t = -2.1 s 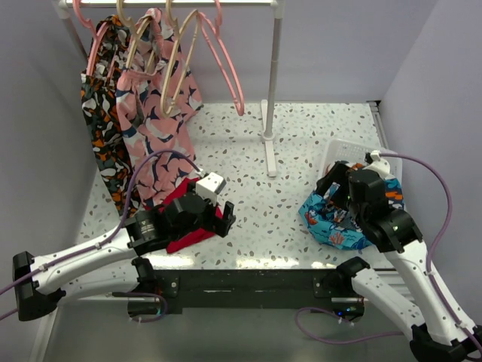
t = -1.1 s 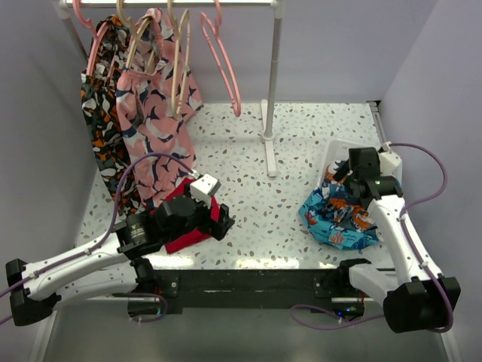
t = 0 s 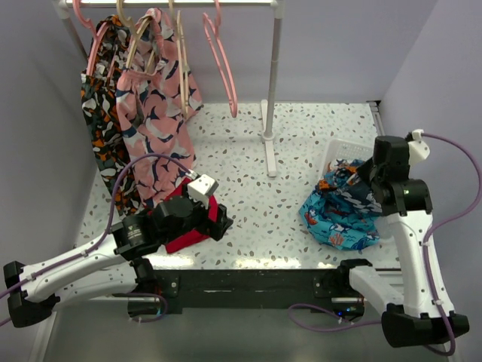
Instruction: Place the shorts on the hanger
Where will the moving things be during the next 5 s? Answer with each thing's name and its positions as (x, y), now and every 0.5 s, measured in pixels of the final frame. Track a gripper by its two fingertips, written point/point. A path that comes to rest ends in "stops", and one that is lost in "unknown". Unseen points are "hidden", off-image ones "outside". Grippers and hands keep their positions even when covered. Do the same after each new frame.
blue and orange patterned shorts: (353, 189) (346, 160) (306, 169) (266, 215) (265, 216) (265, 216) (265, 209) (264, 188) (253, 167) (254, 202) (255, 204)
robot's left gripper: (209, 206)/(232, 221) (205, 203)/(229, 216) (198, 196)/(222, 207) (197, 211)/(220, 215) (211, 235)/(229, 241) (216, 252)/(232, 257) (226, 242)/(226, 242) (204, 161)/(204, 161) (213, 155)/(213, 155) (210, 219)/(227, 231) (176, 143)/(204, 151)
robot's right gripper: (366, 167)/(366, 168) (359, 125)/(359, 126) (293, 134)/(293, 134) (265, 204)/(286, 202) (280, 218)/(300, 215) (282, 227)/(300, 225) (285, 210)/(285, 210) (301, 134)/(302, 134) (306, 116)/(306, 116) (293, 191)/(301, 191) (282, 168)/(309, 171)

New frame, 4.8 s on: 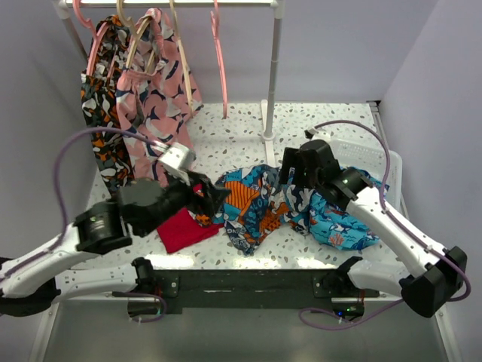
beige plastic hanger: (183, 58) (183, 58) (183, 58) (184, 57) (186, 55) (182, 58) (175, 74) (154, 105) (175, 130) (218, 174) (225, 200)
robot's left gripper: (207, 177)/(230, 190) (155, 108)/(189, 109) (165, 62)/(193, 61) (175, 68)/(194, 69) (184, 75)/(187, 75) (174, 71)/(176, 71) (171, 97)/(173, 97) (133, 140)/(135, 140) (160, 169)/(161, 170) (204, 191)/(205, 193) (197, 213)/(198, 214)
robot's right gripper: (280, 174)/(306, 176) (280, 169)/(307, 172) (276, 172)/(302, 174) (276, 172)/(302, 175) (276, 172)/(302, 175) (275, 173)/(301, 175) (275, 173)/(301, 175) (281, 171)/(307, 172) (297, 186)/(323, 187) (297, 204)/(318, 204) (302, 197)/(303, 197)

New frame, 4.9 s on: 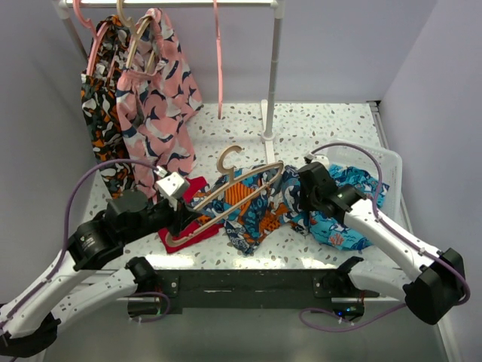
blue and orange patterned shorts: (255, 204) (255, 203) (255, 202) (255, 201) (255, 200) (255, 199) (255, 199) (255, 199) (256, 199) stops
beige plastic hanger: (225, 197) (224, 209) (226, 213) (228, 208) (225, 200) (220, 197) (218, 195) (218, 195) (226, 198) (234, 198) (236, 196)
robot's left gripper: (200, 211)/(201, 212) (197, 221)/(198, 222) (199, 228)/(200, 229) (202, 217)/(203, 218) (199, 212)/(200, 213) (197, 208)/(198, 209) (196, 206)/(197, 207) (195, 207)/(197, 208) (203, 212)/(204, 213) (210, 212)/(211, 213) (215, 214)/(216, 214)
robot's right gripper: (301, 201)/(304, 201) (290, 170)/(290, 170) (284, 165)/(284, 165) (285, 167)/(286, 167) (285, 168)/(288, 168) (283, 177)/(292, 178) (269, 185)/(275, 185) (268, 180)/(271, 180) (283, 169)/(284, 169) (291, 170)/(291, 170) (296, 169)/(297, 169)

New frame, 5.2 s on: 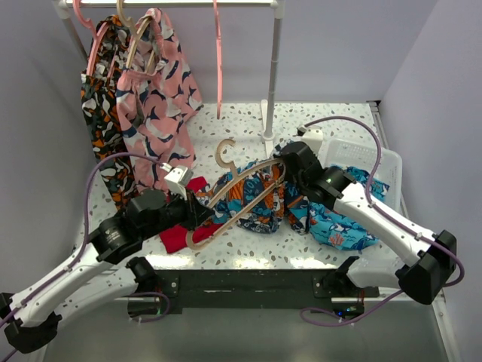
blue and orange patterned shorts: (259, 195) (261, 192) (261, 193) (263, 193) (264, 189) (264, 183) (264, 174) (264, 166) (262, 174) stops
beige plastic hanger: (236, 195) (232, 187) (242, 187) (248, 187) (251, 185) (248, 181) (248, 174) (248, 168) (260, 169) stops
robot's left gripper: (212, 210)/(213, 210) (209, 204)/(210, 204) (224, 200)/(225, 200) (233, 203)/(234, 203) (233, 204)/(234, 204) (230, 201)/(231, 202) (234, 201)/(235, 201) (234, 194)/(234, 194) (247, 195)/(249, 196) (245, 195)/(246, 195) (248, 193)/(250, 193)
robot's right gripper: (293, 168)/(293, 168) (286, 164)/(287, 164) (278, 162)/(278, 162) (280, 175)/(282, 175) (280, 197)/(289, 197) (275, 212)/(281, 212) (257, 229)/(257, 229) (242, 243)/(242, 243) (245, 245)/(245, 245) (253, 242)/(253, 242) (238, 244)/(239, 244)

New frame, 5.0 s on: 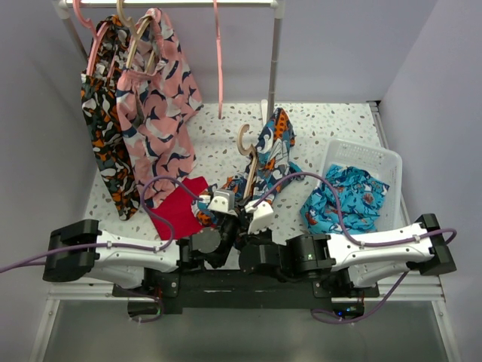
blue and orange patterned shorts: (260, 177) (261, 191) (262, 193) (263, 194) (265, 198) (265, 194) (266, 170) (261, 149) (263, 171) (263, 205) (260, 211)
beige plastic hanger: (261, 171) (264, 188) (267, 193) (271, 194) (279, 197) (276, 193) (269, 156) (258, 130) (265, 149) (260, 193) (254, 203)
robot's left gripper: (248, 193)/(250, 193) (250, 210)/(252, 210) (253, 220)/(258, 222) (261, 208)/(268, 211) (277, 208)/(277, 208) (274, 196)/(275, 196) (263, 160)/(264, 161) (254, 138)/(255, 138) (259, 156)/(259, 157) (246, 207)/(246, 208) (241, 216)/(241, 216)
robot's right gripper: (238, 243)/(238, 243) (255, 245)/(256, 245) (255, 255)/(255, 255) (260, 256)/(260, 256) (263, 255)/(263, 255) (264, 236)/(264, 236) (261, 189)/(261, 189) (250, 179)/(250, 178) (240, 187)/(240, 187) (248, 231)/(249, 231) (254, 214)/(268, 210)

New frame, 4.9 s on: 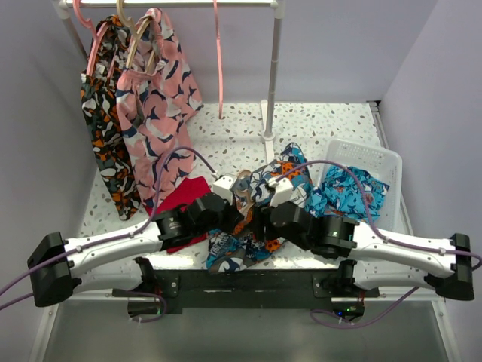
blue and orange patterned shorts: (261, 211) (258, 212) (254, 208) (249, 198) (248, 185) (241, 183) (237, 205) (236, 208) (236, 208) (237, 208) (240, 211)
beige plastic hanger: (254, 203) (253, 202) (250, 194) (246, 174) (241, 157) (237, 157) (238, 181) (240, 183) stops
robot's left gripper: (241, 216)/(242, 216) (240, 214)/(240, 214) (240, 210)/(240, 210) (238, 195)/(238, 195) (227, 168)/(227, 169) (220, 164)/(221, 165) (224, 189)/(224, 189) (229, 188)/(230, 188) (233, 188)/(233, 188) (231, 185)/(235, 189) (214, 174)/(235, 195)
robot's right gripper: (249, 224)/(263, 218) (258, 206)/(273, 201) (259, 200)/(265, 198) (290, 151)/(291, 151) (289, 110)/(289, 110) (277, 110)/(288, 107) (240, 161)/(251, 154) (226, 157)/(238, 153) (226, 148)/(236, 147) (225, 148)/(229, 148) (226, 151)/(230, 151)

